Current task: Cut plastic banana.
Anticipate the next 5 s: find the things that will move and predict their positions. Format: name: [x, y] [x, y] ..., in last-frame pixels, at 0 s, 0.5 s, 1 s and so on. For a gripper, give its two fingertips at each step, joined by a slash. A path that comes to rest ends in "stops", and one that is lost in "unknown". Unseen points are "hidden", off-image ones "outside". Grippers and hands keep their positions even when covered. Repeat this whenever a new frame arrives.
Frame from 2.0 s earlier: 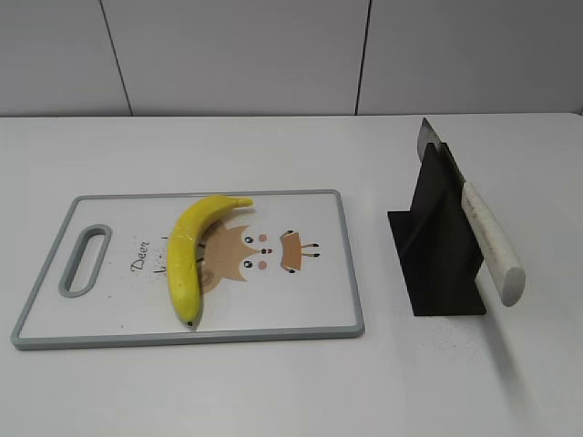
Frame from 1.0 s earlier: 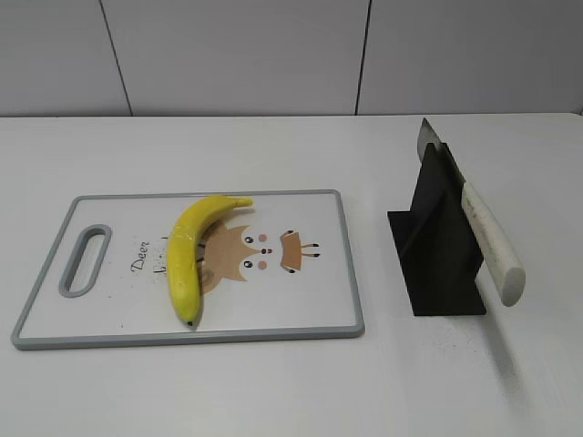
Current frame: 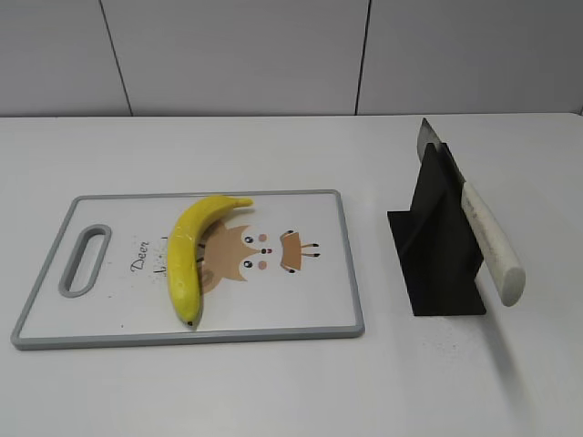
white-handled kitchen knife: [472, 210] [472, 210] [472, 210] [472, 210] [473, 209] [457, 178] [429, 128] [398, 79] [308, 90] [236, 149] [208, 156]
robot's left gripper: outside outside outside outside outside outside outside outside outside outside [96, 102]/[97, 158]
robot's right gripper: outside outside outside [476, 234]/[536, 229] [471, 262]/[512, 260] [480, 253]/[500, 252] [478, 172]/[498, 171] [451, 126]/[463, 118] [396, 125]/[401, 113] [338, 170]/[337, 157] [301, 167]/[300, 153]

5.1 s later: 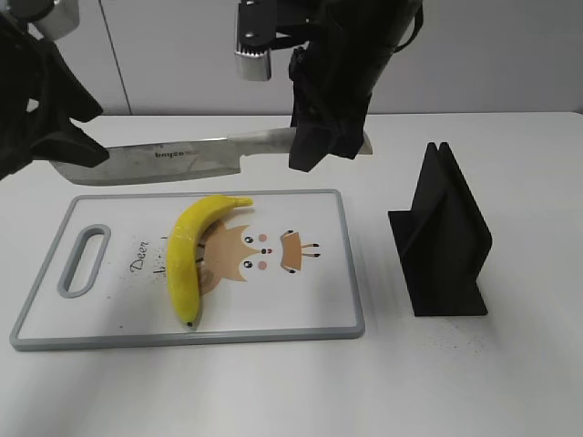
white-handled kitchen knife: [206, 156] [203, 167] [201, 178] [219, 203] [230, 227] [234, 224] [235, 222] [228, 212] [244, 146] [270, 71] [400, 86]
robot's left gripper: [101, 107]/[102, 161] [109, 144]/[109, 156] [114, 172]/[114, 172] [136, 199]/[136, 199] [153, 227]/[153, 228] [159, 229]/[159, 229] [161, 229]/[160, 230] [150, 209]/[151, 229] [103, 118]/[122, 166] outside/[14, 107] outside
robot's right gripper: [300, 166]/[299, 153] [295, 161]/[293, 147] [293, 174]/[292, 161] [299, 217]/[299, 205] [305, 250]/[305, 238] [307, 248]/[308, 236] [308, 246]/[308, 235] [296, 234]/[296, 223] [292, 190]/[294, 179] [312, 109]/[324, 101] [450, 75]/[468, 72]

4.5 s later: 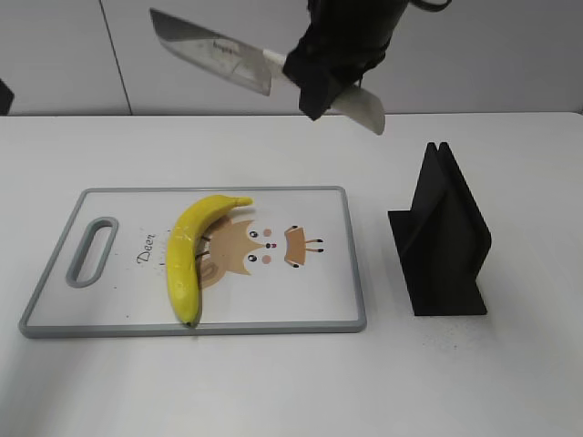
white-handled kitchen knife: [265, 70] [394, 85] [494, 112] [497, 163] [492, 169] [485, 181] [477, 199] [471, 205] stops
robot's left gripper: outside/[19, 107] outside outside stops
robot's right gripper: [311, 114]/[322, 105] [443, 73]/[461, 70] [517, 170]/[538, 169] [505, 212]/[526, 212] [500, 212]/[521, 213] [494, 213]/[514, 214] [484, 238]/[503, 238] [456, 247]/[513, 246] [528, 200]/outside outside outside

